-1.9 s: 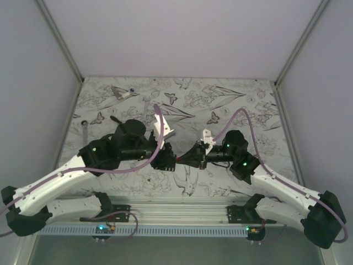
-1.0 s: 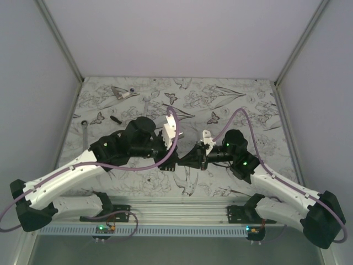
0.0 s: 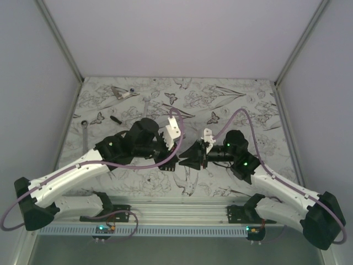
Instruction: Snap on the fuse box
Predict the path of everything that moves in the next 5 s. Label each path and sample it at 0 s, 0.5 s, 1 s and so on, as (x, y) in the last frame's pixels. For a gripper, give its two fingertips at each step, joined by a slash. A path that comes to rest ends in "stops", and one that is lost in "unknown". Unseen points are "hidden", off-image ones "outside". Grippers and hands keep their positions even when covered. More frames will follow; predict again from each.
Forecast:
robot's left gripper: (178, 159)/(178, 160) (168, 158)/(168, 159) (168, 154)/(169, 154) (170, 153)/(171, 153) (171, 155)/(172, 155) stops
robot's right gripper: (179, 163)/(179, 156) (190, 150)/(203, 138) (208, 142)/(227, 139) (212, 141)/(231, 140) stops

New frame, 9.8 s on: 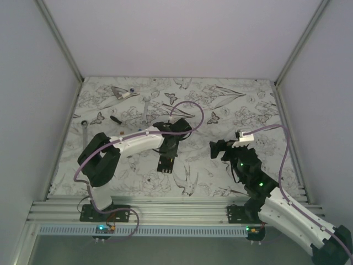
black fuse box: (166, 165) (166, 165) (166, 165) (166, 165) (166, 165) (166, 165) (166, 165) (167, 165) (168, 164) (176, 160) (180, 158)
small red fuse: hidden hidden hidden hidden hidden hidden hidden (170, 160) (171, 159) (180, 157) (184, 156)
robot's left gripper: (169, 157)/(169, 157) (169, 158)/(169, 158) (169, 159)/(169, 159) (169, 160)/(169, 160) (169, 159)/(170, 159) (168, 152)/(172, 153) (167, 158)/(170, 159) (169, 158)/(170, 159) (157, 163)/(160, 163) (164, 164)/(165, 164) (162, 150)/(168, 149)

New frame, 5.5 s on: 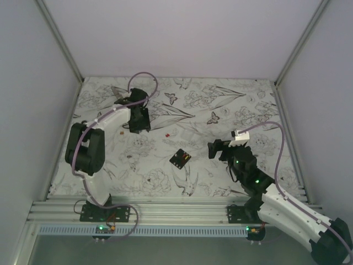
small blue fuse: (140, 130) (140, 130) (148, 138) (155, 145) (155, 145) (156, 145) (155, 146) hidden (173, 141) stops
robot's left gripper: (140, 133)/(148, 131) (137, 128)/(145, 127) (146, 136)/(152, 136) (152, 146)/(158, 146) (152, 146)/(158, 146) (154, 145)/(159, 145) (155, 145)/(159, 145) (157, 147)/(160, 147) (166, 147)/(168, 149) (161, 149)/(167, 152) (141, 151)/(151, 149)
robot's right gripper: (209, 143)/(228, 141) (208, 143)/(227, 141) (208, 143)/(227, 141) (208, 143)/(226, 141) (208, 143)/(226, 141) (208, 143)/(226, 141) (207, 143)/(225, 141) (194, 142)/(212, 137) (179, 138)/(189, 133) (182, 146)/(191, 141) (173, 140)/(179, 137)

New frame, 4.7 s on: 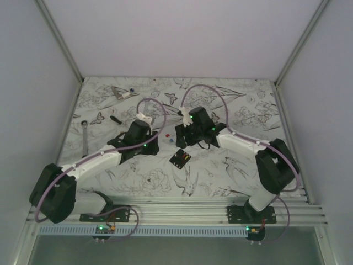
robot's left gripper: (150, 148)/(158, 149) (139, 153)/(150, 150) (140, 156)/(151, 152) (141, 156)/(152, 152) (146, 152)/(156, 147) (136, 154)/(146, 146) (133, 154)/(143, 146) (133, 155)/(143, 147) (134, 156)/(144, 148) (139, 157)/(149, 149) (156, 147)/(164, 142)
robot's right gripper: (177, 145)/(185, 140) (171, 140)/(174, 137) (171, 140)/(173, 139) (173, 141)/(173, 141) (172, 139)/(172, 139) (173, 146)/(175, 139) (174, 148)/(173, 140) (174, 147)/(173, 140) (173, 145)/(173, 142) (175, 148)/(175, 145) (172, 145)/(172, 142)

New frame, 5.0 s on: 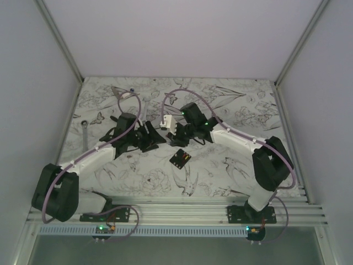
small blue fuse: hidden hidden hidden (168, 140) (167, 141) (171, 144) (171, 143) (171, 143) (187, 137) (199, 135) (206, 132)
robot's left gripper: (159, 146)/(166, 141) (166, 145)/(169, 142) (168, 144)/(169, 144) (166, 139)/(167, 139) (166, 140)/(166, 140) (171, 144)/(171, 144) (170, 142)/(170, 142) (169, 141)/(171, 143) (168, 158)/(174, 160) (176, 167)/(186, 169) (194, 156)/(204, 157)
robot's right gripper: (171, 145)/(172, 142) (170, 145)/(170, 142) (170, 146)/(170, 143) (174, 144)/(176, 139) (177, 138)/(177, 134) (172, 143)/(172, 140) (172, 143)/(172, 140) (172, 143)/(172, 143) (191, 132)/(191, 132) (201, 135)/(201, 135) (210, 133)/(210, 133)

